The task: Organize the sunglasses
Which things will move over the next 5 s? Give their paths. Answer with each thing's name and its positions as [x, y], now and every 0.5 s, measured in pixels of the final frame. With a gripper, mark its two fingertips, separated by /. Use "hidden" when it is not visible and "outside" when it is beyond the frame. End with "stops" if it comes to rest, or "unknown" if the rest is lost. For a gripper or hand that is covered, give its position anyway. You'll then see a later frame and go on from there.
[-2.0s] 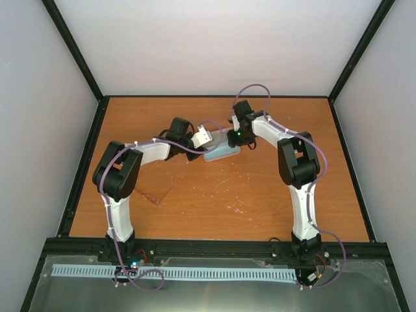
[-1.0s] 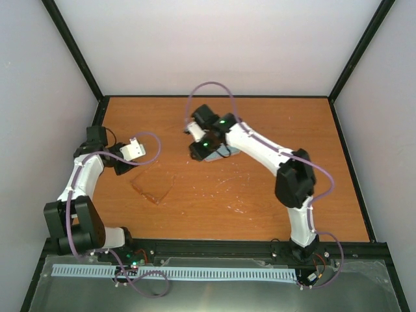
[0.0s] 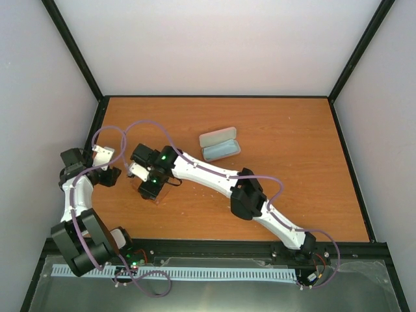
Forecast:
translucent pink sunglasses: [152, 187] [152, 187] [157, 187] [174, 186] [189, 186] [197, 186] [198, 187] [198, 187] [197, 186] [194, 173] [193, 149]
robot's left gripper: [107, 168]/[119, 172] [108, 168]/[120, 172] [110, 167]/[122, 171] [114, 167]/[124, 171] [132, 172]/[139, 180] [146, 172]/[151, 182] [145, 173]/[150, 183] [145, 173]/[150, 183] [145, 174]/[150, 183] [146, 170]/[151, 179] [142, 141]/[149, 152]
robot's right gripper: [144, 198]/[151, 187] [147, 206]/[152, 198] [154, 203]/[156, 200] [176, 200]/[177, 198] [193, 197]/[193, 196] [197, 198]/[198, 195] [199, 203]/[201, 196] [182, 196]/[187, 187] [186, 200]/[189, 194] [186, 196]/[187, 195] [192, 143]/[192, 143]

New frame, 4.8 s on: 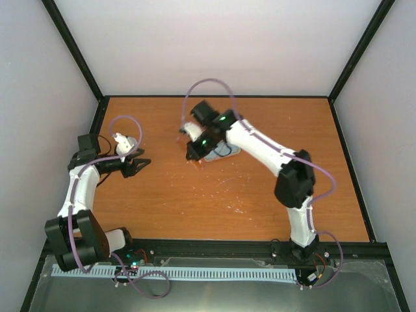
translucent pink sunglasses: [193, 150] [192, 148] [190, 149] [189, 149] [188, 147] [187, 143] [187, 137] [189, 134] [195, 130] [210, 123] [210, 120]
robot's left gripper: [144, 152]/[150, 161] [147, 134]/[154, 142] [171, 119]/[177, 129] [179, 120]/[184, 128] [179, 120]/[184, 127] [179, 122]/[184, 128] [181, 126]/[185, 131] [187, 128]/[190, 134] [183, 129]/[188, 136] [186, 144]/[187, 146] [205, 157]/[206, 161]
robot's right gripper: [188, 159]/[188, 159] [188, 153]/[188, 153] [185, 155]/[186, 156] [183, 152]/[183, 152] [180, 149]/[180, 149] [181, 146]/[181, 146] [182, 142]/[182, 142] [183, 138]/[183, 138] [187, 135]/[187, 135] [201, 122]/[201, 122] [202, 119]/[202, 120]

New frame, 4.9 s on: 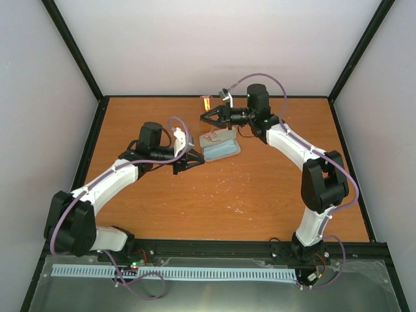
translucent pink sunglasses: [210, 120] [211, 122] [210, 126] [210, 137] [214, 152] [225, 165] [237, 179] [249, 184] stops
robot's left gripper: [204, 158]/[204, 162] [211, 149]/[212, 153] [215, 143]/[215, 147] [213, 140]/[214, 144] [208, 135]/[211, 140] [203, 134]/[207, 143] [188, 130]/[193, 139] [186, 133]/[192, 142] stops
robot's right gripper: [201, 118]/[201, 118] [204, 121]/[204, 121] [201, 127]/[201, 127] [204, 140]/[204, 140] [205, 153]/[205, 154] [207, 157]/[207, 157] [230, 182]/[230, 182] [245, 188]/[247, 188] [240, 184]/[248, 182] [243, 179]/[258, 178] [237, 180]/[258, 180]

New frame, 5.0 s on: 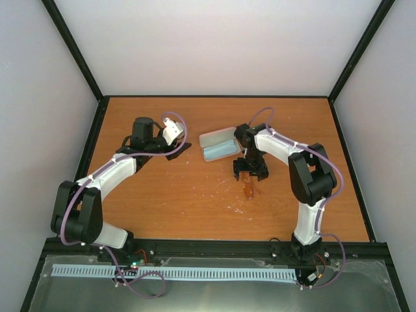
translucent pink sunglasses: [249, 185] [249, 185] [250, 185] [245, 169] [240, 153] [232, 140] [224, 140] [221, 146] [220, 148] stops
robot's left gripper: [184, 136]/[190, 145] [184, 136]/[190, 145] [184, 137]/[190, 146] [184, 137]/[190, 146] [183, 136]/[189, 145] [170, 130]/[177, 138] [166, 129]/[173, 137] [166, 128]/[173, 136] [166, 129]/[173, 137] [165, 132]/[172, 139] [163, 132]/[170, 140]
robot's right gripper: [237, 180]/[258, 180] [240, 185]/[257, 185] [246, 185]/[251, 185] [238, 171]/[243, 172] [235, 150]/[238, 154] [228, 136]/[229, 141] [220, 137]/[221, 141] [219, 142]/[220, 146] [219, 142]/[220, 146] [217, 143]/[218, 148] [215, 143]/[218, 153]

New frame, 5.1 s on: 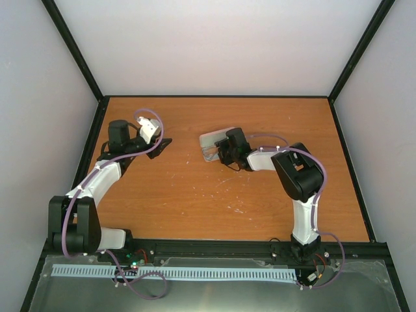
robot's right gripper: [215, 143]/[218, 153] [218, 146]/[221, 154] [221, 142]/[223, 147] [217, 137]/[219, 141] [221, 137]/[222, 141] [224, 144]/[225, 147] [222, 143]/[225, 149] [218, 144]/[221, 151] [215, 143]/[218, 150] stops

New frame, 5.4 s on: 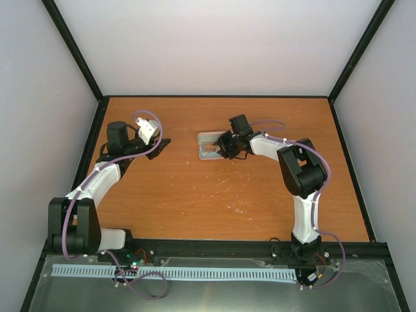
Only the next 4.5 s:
robot's right gripper: [213, 145]/[217, 152] [211, 144]/[216, 154] [212, 140]/[213, 142] [214, 142]/[215, 142] [219, 142]/[220, 142] [218, 146]/[219, 146] [217, 145]/[217, 145] [218, 152]/[219, 152] [219, 148]/[220, 148] [247, 140]/[247, 140]

